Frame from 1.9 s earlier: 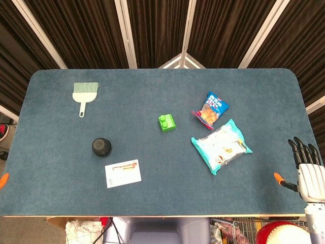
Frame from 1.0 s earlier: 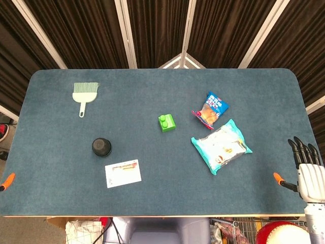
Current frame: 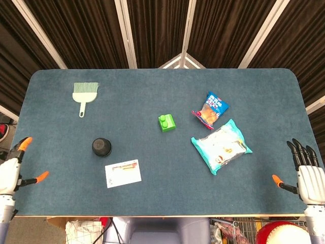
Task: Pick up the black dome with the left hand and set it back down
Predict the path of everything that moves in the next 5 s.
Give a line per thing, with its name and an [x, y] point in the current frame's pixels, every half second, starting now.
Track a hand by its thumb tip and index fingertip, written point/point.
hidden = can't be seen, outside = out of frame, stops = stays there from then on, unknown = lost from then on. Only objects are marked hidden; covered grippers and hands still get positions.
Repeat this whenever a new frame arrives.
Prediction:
black dome cup: [102, 147] [102, 147] [102, 147] [102, 147] [102, 147] [103, 147] [104, 148] [103, 144] [108, 133] [120, 124] [123, 125]
black round dice tray: [103, 147] [103, 147] [103, 147] [103, 147] [103, 147] [104, 148] [105, 149] [104, 145] [110, 134] [122, 126] [125, 126]
left robot hand: [48, 172]/[31, 138] [77, 165]/[66, 132] [93, 163]/[84, 131] [103, 163]/[95, 132] [108, 161]/[100, 132] [109, 158]/[101, 132] [108, 158]/[102, 132] [108, 154]/[101, 127] [114, 143]/[107, 113] [126, 137]/[119, 103] [129, 137]/[122, 104]
right robot hand: [273, 175]/[287, 141] [272, 175]/[287, 141] [272, 175]/[285, 141] [271, 175]/[284, 142] [270, 175]/[283, 141] [269, 175]/[281, 142] [268, 176]/[279, 142] [268, 175]/[280, 141] [267, 175]/[280, 142] [269, 175]/[282, 141] [270, 175]/[282, 142]

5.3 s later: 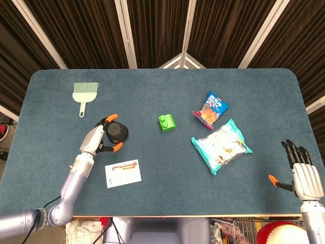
black dome cup: [117, 132] [122, 122] [113, 129] [123, 133] [112, 132] [119, 142] [117, 142] [115, 143] [115, 143] [116, 142] [116, 141]
black round dice tray: [118, 134] [125, 123] [115, 130] [125, 134] [114, 133] [121, 142] [118, 143] stops
left robot hand: [122, 143]/[117, 115] [129, 136]/[124, 101] [119, 139]/[115, 114] [129, 146]/[126, 116] [117, 143]/[115, 118] [123, 152]/[122, 127] [121, 151]/[119, 129] [120, 152]/[117, 129] [119, 154]/[116, 127] [119, 151]/[115, 125] [118, 147]/[115, 125]
right robot hand: [269, 175]/[282, 142] [267, 176]/[279, 142] [267, 176]/[278, 142] [267, 177]/[278, 143] [267, 177]/[278, 143] [266, 176]/[277, 143] [265, 177]/[276, 144] stops

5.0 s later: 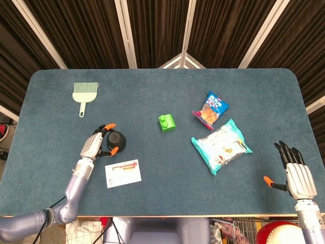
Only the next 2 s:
black dome cup: [116, 141] [127, 136] [137, 139] [139, 141] [139, 141]
left robot hand: [118, 147]/[115, 125] [127, 144]/[125, 120] [138, 147]/[138, 123] [138, 153]/[136, 124] [127, 152]/[125, 118]

